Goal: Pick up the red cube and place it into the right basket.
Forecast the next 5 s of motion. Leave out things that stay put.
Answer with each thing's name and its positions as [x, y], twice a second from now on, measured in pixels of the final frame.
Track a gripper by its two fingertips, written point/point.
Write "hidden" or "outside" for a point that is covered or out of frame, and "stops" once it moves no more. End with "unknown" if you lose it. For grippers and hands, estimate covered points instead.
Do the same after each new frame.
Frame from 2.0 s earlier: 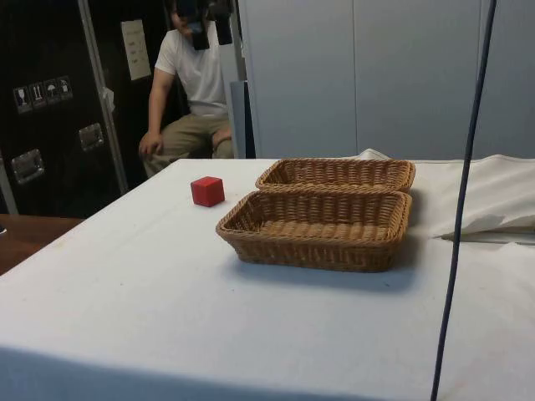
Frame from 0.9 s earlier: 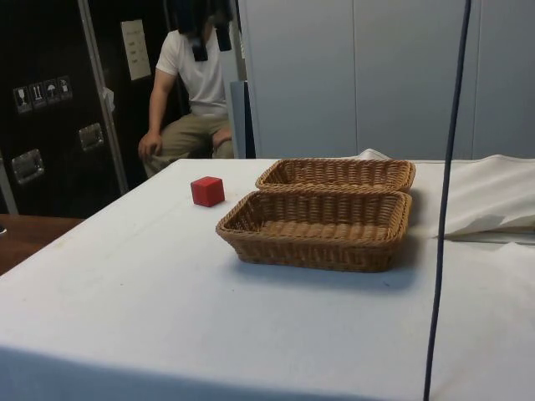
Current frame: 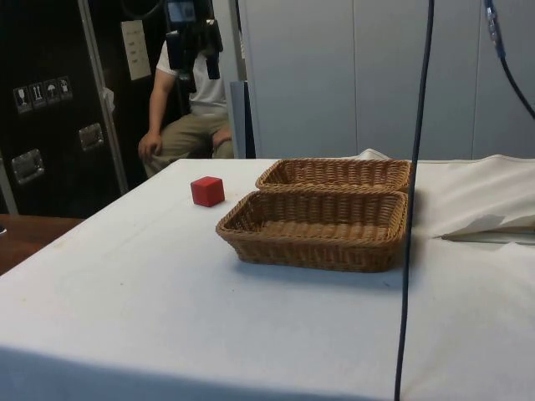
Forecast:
red cube: [207, 191] [207, 191] [207, 191] [207, 191] [207, 191] [207, 191] [207, 191] [206, 192] [204, 189] [205, 177] [211, 159]
black robot gripper: [189, 90]/[214, 77] [183, 108]/[208, 94] [190, 120]/[214, 109] [187, 138]/[212, 126] [184, 156]/[210, 144] [184, 172]/[211, 159] [186, 185]/[214, 171] [190, 196]/[214, 181] [194, 197]/[212, 181] [195, 184]/[213, 170] [200, 166]/[219, 152]

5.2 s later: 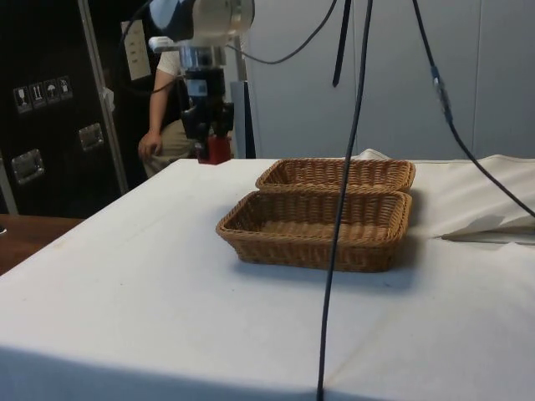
red cube: [214, 150] [226, 139] [237, 130] [246, 131] [261, 135] [283, 144] [302, 153] [311, 161] [316, 168] [317, 176] [318, 183]
black robot gripper: [203, 157]/[222, 144] [215, 146]/[233, 134] [227, 137]/[244, 126] [238, 139]/[254, 127] [253, 143]/[269, 130] [276, 152]/[290, 138] [295, 162]/[308, 147] [304, 171]/[318, 155] [308, 177]/[322, 161] [309, 185]/[323, 169] [308, 192]/[325, 173]

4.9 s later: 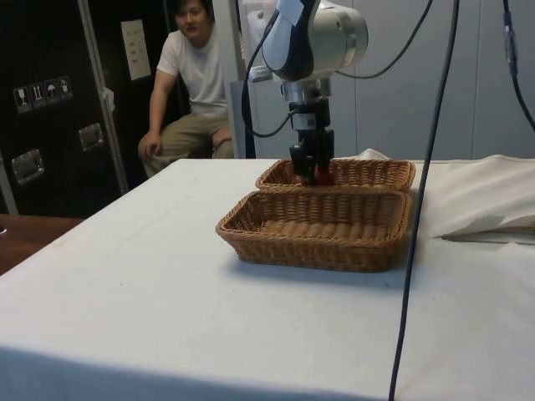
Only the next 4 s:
black robot gripper: [310, 191]/[324, 175] [303, 189]/[324, 169] [294, 179]/[316, 161] [286, 168]/[308, 154] [276, 164]/[299, 150] [266, 167]/[289, 150] [255, 170]/[279, 150] [245, 170]/[268, 149] [237, 170]/[258, 150]

